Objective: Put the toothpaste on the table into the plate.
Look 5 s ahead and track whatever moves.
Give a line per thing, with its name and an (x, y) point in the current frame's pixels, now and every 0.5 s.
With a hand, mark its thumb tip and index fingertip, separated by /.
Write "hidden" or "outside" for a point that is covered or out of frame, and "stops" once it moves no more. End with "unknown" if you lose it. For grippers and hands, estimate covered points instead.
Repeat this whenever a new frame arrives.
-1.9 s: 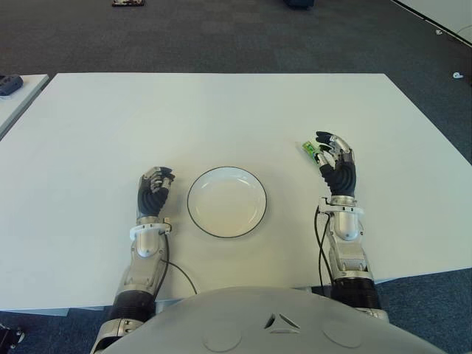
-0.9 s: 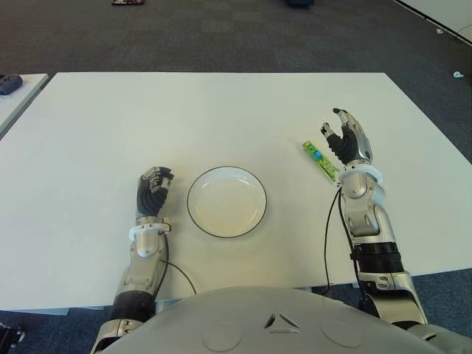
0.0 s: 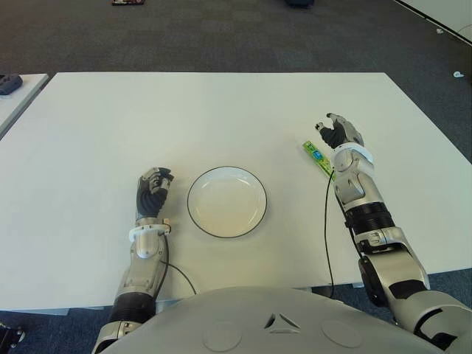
right robot hand: (318, 125)/(327, 115) (313, 135)/(324, 128) (310, 145)/(321, 137) (306, 151)/(318, 142) (303, 157)/(316, 146) (302, 162)/(314, 148) (301, 164)/(312, 149) (299, 164)/(311, 148) (306, 163)/(315, 150) (311, 161)/(318, 150) (313, 159)/(321, 149)

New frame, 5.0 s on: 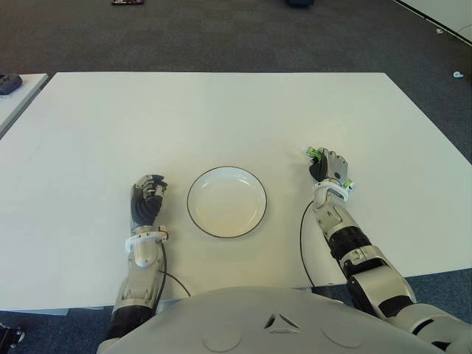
green toothpaste tube: (329, 167) (329, 167) (326, 159) (313, 148) (286, 142) (255, 155) (235, 172) (227, 184) (231, 189) (236, 193) (238, 193)
right robot hand: (313, 159)/(321, 149) (314, 159)/(323, 149) (311, 150)/(322, 139) (299, 138)/(309, 123) (272, 137)/(276, 119) (243, 155)/(238, 138) (225, 179)/(216, 162) (217, 195)/(208, 178) (220, 202)/(209, 185) (223, 208)/(209, 187) (220, 205)/(208, 181)

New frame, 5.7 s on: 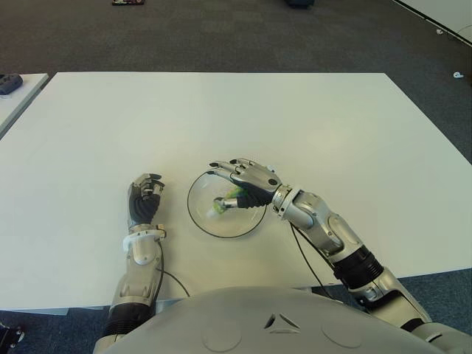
green toothpaste tube: (240, 192) (246, 210) stops
right robot hand: (215, 201)/(207, 172) (215, 200)/(207, 172) (217, 198)/(210, 170) (216, 198)/(209, 158) (232, 176)/(237, 155) (251, 169)/(260, 140) (272, 165)/(277, 147) (294, 161)/(291, 160) (305, 167)/(297, 167) (305, 169)/(297, 170) (302, 172)/(294, 174)

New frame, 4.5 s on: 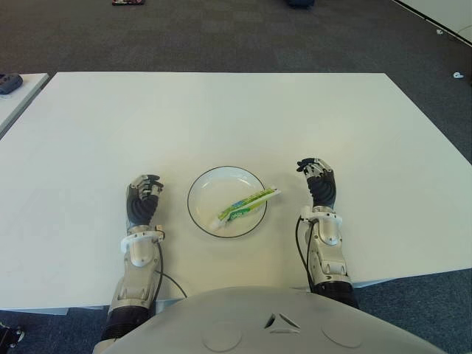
left robot hand: (155, 187)/(162, 185) (155, 187)/(162, 185) (155, 187)/(162, 185) (155, 187)/(162, 185) (155, 187)/(163, 185) (156, 187)/(163, 185) (156, 187)/(163, 185) (156, 188)/(164, 187) (159, 189)/(166, 189) (162, 190)/(168, 190) (165, 190)/(171, 190)
right robot hand: (305, 169)/(297, 170) (302, 172)/(294, 174) (299, 173)/(292, 175) (298, 173)/(290, 176) (297, 173)/(289, 177) (296, 173)/(288, 177) (296, 173)/(288, 177) (296, 173)/(288, 178) (297, 173)/(289, 178) (300, 173)/(291, 178) (302, 173)/(294, 179)

